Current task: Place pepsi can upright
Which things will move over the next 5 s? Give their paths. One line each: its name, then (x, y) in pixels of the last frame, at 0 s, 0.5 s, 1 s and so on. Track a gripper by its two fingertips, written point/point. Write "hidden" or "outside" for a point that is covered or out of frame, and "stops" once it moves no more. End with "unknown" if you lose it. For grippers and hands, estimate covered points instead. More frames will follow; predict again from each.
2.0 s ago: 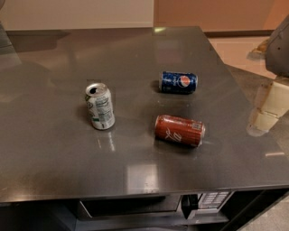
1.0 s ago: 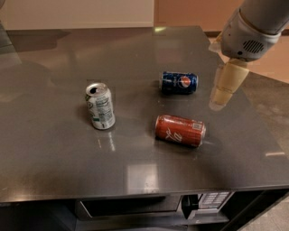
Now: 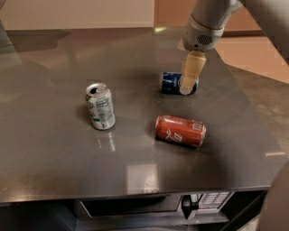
blue Pepsi can: (179, 83) (179, 83) (178, 83) (178, 83) (178, 83) (180, 79) (184, 71) (185, 64) (187, 63) (187, 64) (182, 62)
robot gripper: (185, 92)/(180, 46) (184, 94)/(179, 53) (182, 97)/(177, 59) (183, 97)/(178, 64) (183, 93)/(180, 74) (185, 88)/(183, 70) (191, 80)/(186, 63) (196, 73)/(186, 53) (198, 71)/(184, 51) (198, 70)/(182, 52) (195, 67)/(176, 49)

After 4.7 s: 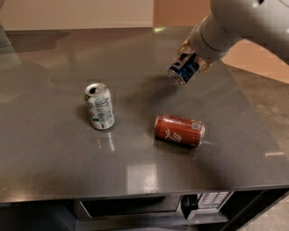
blue Pepsi can: (187, 65) (183, 62) (183, 61) (185, 57) (184, 53) (182, 57) (180, 60) (179, 64) (177, 67) (176, 70) (176, 71)
robot gripper: (199, 70)/(181, 52) (195, 67)/(176, 49) (196, 66)/(177, 48) (196, 60)/(177, 45) (195, 53)/(175, 43) (192, 50)/(173, 48) (189, 49)/(170, 54) (188, 54)/(168, 60) (186, 59)/(167, 66) (185, 61)/(166, 69) (184, 63)/(165, 71)

